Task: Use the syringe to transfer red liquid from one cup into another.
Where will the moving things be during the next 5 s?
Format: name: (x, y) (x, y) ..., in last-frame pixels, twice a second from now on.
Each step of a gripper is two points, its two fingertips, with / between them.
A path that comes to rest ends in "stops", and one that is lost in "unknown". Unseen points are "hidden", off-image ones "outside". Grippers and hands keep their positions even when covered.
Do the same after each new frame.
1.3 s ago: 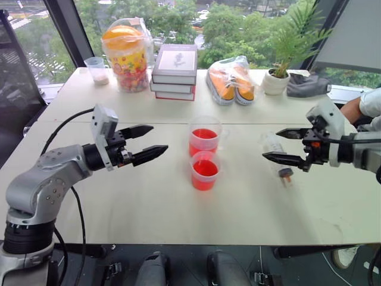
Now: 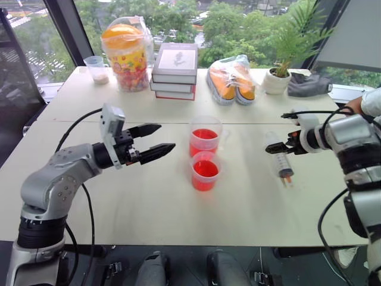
clear plastic syringe: (279, 157) (270, 128) (245, 79) (230, 93) (215, 107) (203, 119) (203, 121) (203, 117) (203, 111) (200, 109) (198, 106)
left gripper: (176, 144)/(162, 126) (177, 141)/(163, 122) (178, 133)/(164, 115) (189, 121)/(176, 104) (201, 109)/(188, 92) (211, 98)/(200, 84) (210, 92)/(204, 87) (208, 82)/(205, 80) (208, 73)/(204, 71) (203, 65)/(197, 59) (197, 83)/(185, 69)
right gripper: (265, 150)/(272, 147) (256, 125)/(264, 121) (232, 77)/(243, 69) (217, 90)/(230, 83) (203, 103)/(217, 96) (192, 114)/(208, 108) (193, 118)/(208, 112) (193, 116)/(208, 109) (193, 112)/(208, 106) (190, 113)/(205, 106) (188, 110)/(203, 103)

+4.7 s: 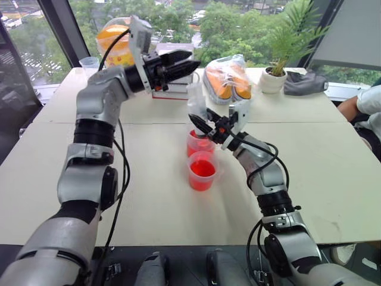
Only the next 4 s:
clear plastic syringe: (198, 109) (199, 109) (199, 115) (199, 120) (198, 124) (196, 128) (195, 131) (208, 111) (247, 88)
left gripper: (201, 62)/(193, 53) (196, 84)/(185, 71) (194, 88)/(185, 75) (193, 90)/(186, 77) (199, 89)/(194, 81) (204, 88)/(201, 85) (202, 94)/(199, 91) (201, 94)/(193, 78) (173, 111)/(162, 96)
right gripper: (188, 114)/(203, 106) (188, 113)/(203, 105) (188, 119)/(203, 110) (187, 124)/(204, 114) (185, 126)/(202, 116) (183, 129)/(199, 118) (180, 126)/(196, 116) (193, 106)/(211, 99) (237, 79)/(253, 74)

